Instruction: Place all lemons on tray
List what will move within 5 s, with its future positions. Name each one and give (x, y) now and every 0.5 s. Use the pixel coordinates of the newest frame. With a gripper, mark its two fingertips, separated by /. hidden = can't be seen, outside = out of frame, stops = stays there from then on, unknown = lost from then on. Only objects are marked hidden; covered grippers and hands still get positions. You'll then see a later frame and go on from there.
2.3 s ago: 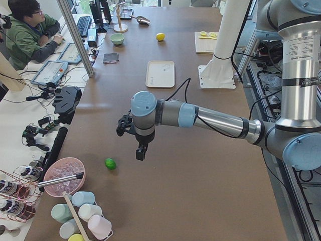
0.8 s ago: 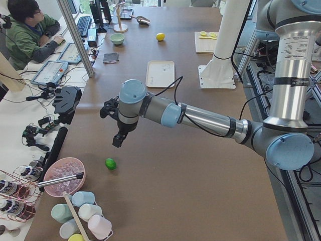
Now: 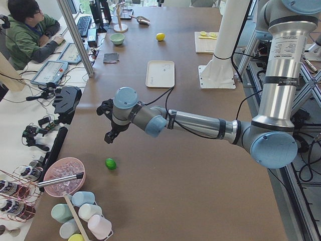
green lime: (110, 164) (110, 164) (110, 164) (111, 164) (111, 164) (112, 162) (117, 140) (122, 118) (129, 96) (144, 82) (152, 78)
robot's left gripper: (111, 141)/(124, 129) (105, 156)/(118, 146) (102, 161)/(115, 153) (102, 167)/(115, 159) (104, 168)/(116, 160) (106, 168)/(117, 161) (105, 158)/(112, 154) (108, 131)/(113, 125) (130, 100)/(132, 94) (148, 84)/(149, 78) (156, 81)/(156, 76)
robot's right gripper: (160, 6)/(158, 1) (159, 11)/(157, 7) stops

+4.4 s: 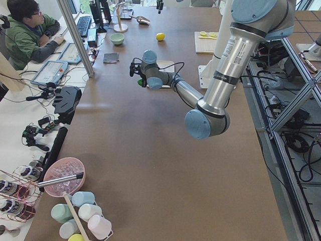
green lime: (142, 82) (150, 79) (155, 77) stops
yellow lemon: (160, 37) (160, 37) (160, 37) (160, 37) (160, 37) (160, 37) (160, 37) (160, 37) (159, 43) (158, 50) (157, 55)
robot's left gripper: (144, 86)/(144, 80) (155, 81)/(155, 76) (155, 81)/(156, 75) (151, 82)/(155, 72) (138, 94)/(144, 84) (130, 105)/(138, 95) stops
robot's right gripper: (159, 13)/(157, 9) (159, 13)/(157, 9) (159, 13)/(157, 9) (159, 13)/(157, 9) (158, 19)/(155, 15) (161, 30)/(158, 25) (162, 36)/(159, 32) (161, 39)/(158, 34) (159, 39)/(157, 36) (156, 48)/(155, 45) (156, 60)/(156, 57)

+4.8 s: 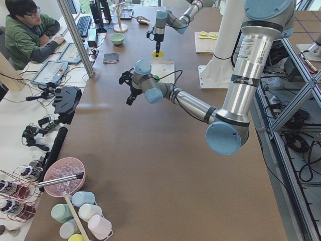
yellow lemon: (157, 54) (157, 58) (156, 61) (155, 64) stops
robot's left gripper: (130, 105)/(137, 95) (130, 104)/(137, 95) (130, 104)/(138, 95) (130, 104)/(138, 95) (123, 110)/(132, 100) (113, 124)/(125, 114) (118, 153)/(130, 140) (124, 174)/(135, 159) (133, 175)/(141, 157) (145, 177)/(151, 158) (149, 176)/(155, 158)
robot's right gripper: (156, 55)/(156, 52) (156, 62)/(156, 58) (155, 63)/(156, 57) (151, 57)/(152, 52) (144, 40)/(144, 35) (148, 22)/(146, 17) (157, 7)/(154, 3) (169, 1)/outside (169, 3)/outside (165, 2)/outside (166, 3)/outside

